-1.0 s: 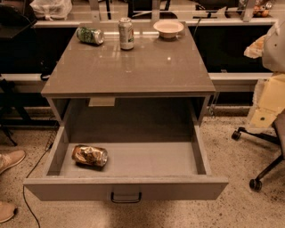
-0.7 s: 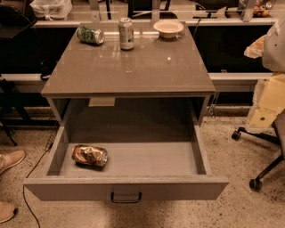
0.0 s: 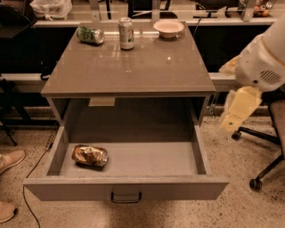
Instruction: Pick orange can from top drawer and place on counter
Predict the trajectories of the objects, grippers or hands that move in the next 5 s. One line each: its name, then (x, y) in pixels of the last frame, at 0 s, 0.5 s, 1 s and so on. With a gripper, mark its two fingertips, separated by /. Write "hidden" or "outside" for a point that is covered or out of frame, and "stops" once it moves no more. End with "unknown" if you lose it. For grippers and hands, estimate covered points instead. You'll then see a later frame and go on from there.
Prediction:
robot gripper with yellow fingers: (222, 134)/(220, 71) (179, 139)/(187, 86) (130, 146)/(151, 100) (121, 153)/(143, 112) (110, 154)/(132, 120) (97, 151)/(119, 120) (88, 152)/(110, 122) (80, 156)/(101, 128) (74, 162)/(94, 134) (79, 164)/(95, 142) (86, 161)/(95, 145)

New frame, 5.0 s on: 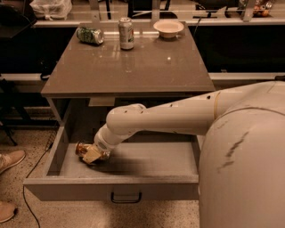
orange can: (93, 152) (102, 143) (112, 134) (122, 129) (130, 129) (134, 110) (135, 83) (134, 69) (133, 56) (133, 56) (132, 62)
robot gripper with yellow fingers: (86, 161)/(95, 145) (97, 153)/(107, 136) (108, 145)/(118, 128) (118, 139)/(129, 122) (126, 139)/(137, 122) (129, 121)/(142, 102) (132, 95)/(143, 76) (131, 81)/(141, 63) (130, 66)/(138, 49) (128, 66)/(138, 49) (126, 70)/(140, 48)

